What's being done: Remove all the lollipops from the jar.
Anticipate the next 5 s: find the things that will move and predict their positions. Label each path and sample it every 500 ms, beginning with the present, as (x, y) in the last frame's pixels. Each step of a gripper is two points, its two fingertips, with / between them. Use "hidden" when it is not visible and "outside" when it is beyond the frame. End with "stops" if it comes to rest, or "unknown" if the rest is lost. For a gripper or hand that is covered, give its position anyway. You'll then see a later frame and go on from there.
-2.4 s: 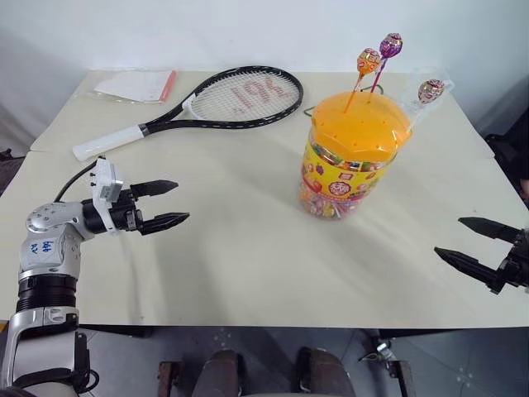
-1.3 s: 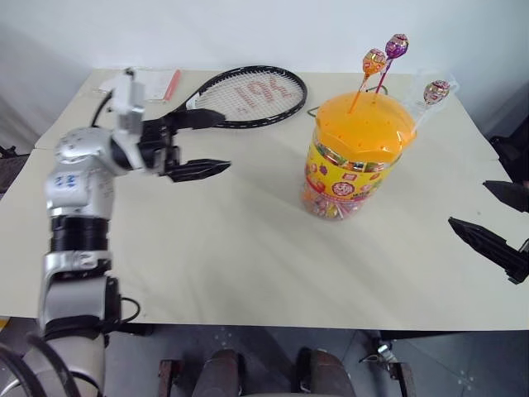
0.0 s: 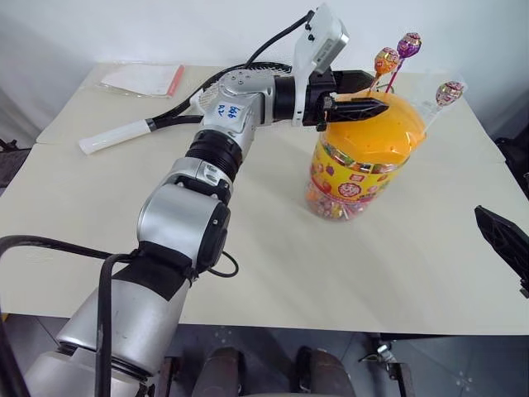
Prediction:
orange lollipop: (381, 72) (384, 59) (326, 31) (236, 129) (186, 198) (176, 210) (173, 211) stops
white lollipop: (445, 101) (445, 101) (445, 101) (445, 101) (445, 101) (443, 100) (437, 97) (436, 96) (438, 92) (446, 88) (458, 157)
left gripper: (376, 79)/(389, 106) (387, 61)/(395, 70) (330, 32)/(336, 38) (241, 129)/(243, 135) (194, 196)/(196, 201) (200, 177)/(205, 190) (225, 113)/(234, 143) (229, 94)/(227, 136) (226, 109)/(222, 153) (226, 110)/(222, 155) (231, 111)/(229, 156)
right gripper: (527, 170)/(476, 207) (527, 166)/(480, 203) (504, 166)/(461, 208) (477, 167)/(443, 210) (465, 168)/(434, 211) (466, 159)/(434, 200) (474, 137)/(437, 170) (445, 110)/(413, 137) (420, 89)/(403, 104) (419, 84)/(413, 88) (437, 154)/(432, 157)

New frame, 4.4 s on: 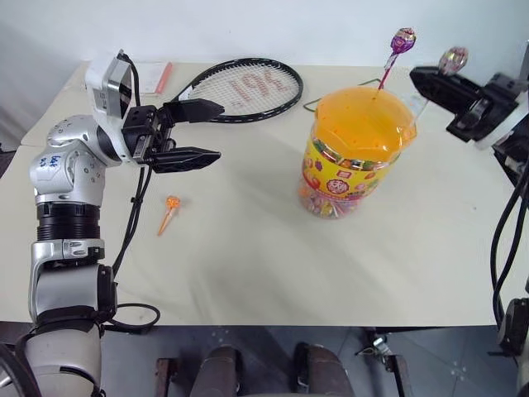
orange lollipop: (172, 211) (172, 211) (172, 211) (172, 211) (172, 211) (172, 211) (167, 213) (161, 215) (161, 215) (161, 215) (167, 213)
white lollipop: (443, 74) (456, 144) (469, 213) (453, 237) (442, 242) (439, 241) (435, 239) (429, 236) (429, 236) (429, 236) (436, 238)
purple lollipop: (397, 53) (398, 53) (400, 53) (400, 53) (400, 53) (398, 52) (393, 50) (383, 50) (385, 41) (404, 26) (485, 182)
left gripper: (225, 109)/(221, 155) (230, 111)/(227, 155) (235, 113)/(234, 156) (234, 114)/(233, 157) (231, 113)/(230, 155) (222, 98)/(224, 140) (210, 89)/(217, 131) (207, 88)/(217, 131) (207, 88)/(217, 131) (212, 93)/(222, 136) (214, 103)/(218, 145)
right gripper: (415, 69)/(409, 74) (433, 140)/(428, 143) (452, 210)/(447, 213) (442, 234)/(437, 236) (457, 229)/(433, 235) (463, 163)/(429, 181) (414, 84)/(386, 108) (376, 63)/(350, 82) (365, 50)/(360, 55) (400, 0)/(396, 5) (471, 189)/(467, 192)

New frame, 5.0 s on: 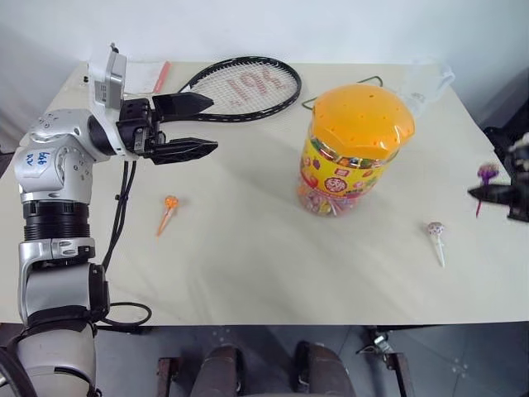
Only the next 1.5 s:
purple lollipop: (485, 182) (484, 201) (458, 192) (450, 188)
left gripper: (214, 103)/(218, 145) (216, 110)/(222, 151) (213, 116)/(219, 156) (210, 120)/(217, 156)
right gripper: (471, 189)/(467, 192) (474, 205)/(470, 208) (472, 206)/(446, 211) (474, 206)/(440, 213)

